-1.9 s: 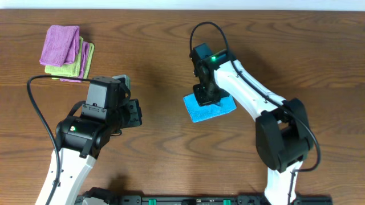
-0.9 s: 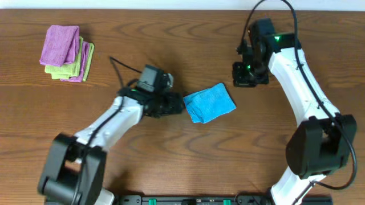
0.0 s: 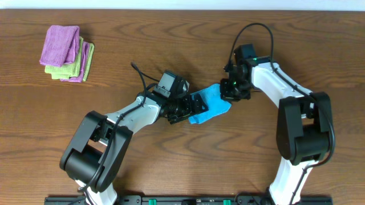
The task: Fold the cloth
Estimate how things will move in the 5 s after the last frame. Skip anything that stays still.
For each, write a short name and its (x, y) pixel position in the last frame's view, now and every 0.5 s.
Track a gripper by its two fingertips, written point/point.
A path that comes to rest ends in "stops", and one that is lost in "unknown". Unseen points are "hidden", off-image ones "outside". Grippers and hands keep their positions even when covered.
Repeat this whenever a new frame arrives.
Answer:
blue cloth: (208, 104) (206, 104) (159, 71) (62, 24) (60, 24) (58, 23) (59, 27) (63, 35) stops
robot's left gripper: (190, 116)/(208, 109) (196, 114)/(196, 113) (153, 69)/(153, 68) (57, 31)/(58, 31) (47, 11)/(48, 11) (51, 20)/(52, 20) (55, 34)/(55, 34) (60, 53)/(62, 51) (51, 68)/(63, 54) (53, 74)/(71, 59) (80, 100)/(110, 101)
robot's right gripper: (222, 99)/(222, 99) (219, 101)/(219, 101) (238, 89)/(238, 89) (239, 92)/(239, 92) (234, 96)/(234, 96) (231, 98)/(231, 98) (224, 97)/(224, 97) (222, 97)/(222, 97) (220, 98)/(220, 98) (222, 95)/(222, 95) (236, 105)/(261, 99)

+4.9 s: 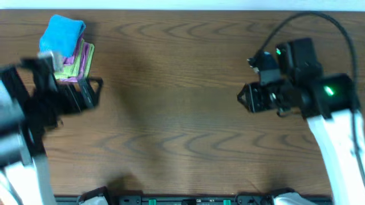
robot's left gripper: (75, 87)/(103, 85) (92, 137)/(123, 141) (94, 140)/(125, 144) (86, 126)/(120, 133) (94, 130)/(122, 131) (95, 133)/(122, 132) stops
robot's right gripper: (238, 99)/(250, 97) (242, 118)/(274, 111) (242, 118)/(275, 111) (242, 119)/(275, 111) (243, 118)/(275, 111) (243, 118)/(275, 111) (243, 118)/(275, 111) (243, 118)/(276, 110) (255, 122)/(291, 105) (255, 137)/(288, 128) (243, 143)/(271, 133)

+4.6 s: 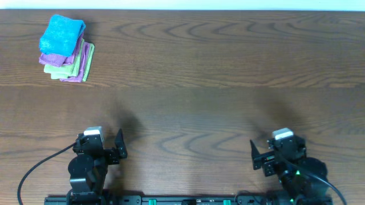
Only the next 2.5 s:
robot's right gripper: (251, 141)/(282, 131) (242, 144)/(269, 133) stops

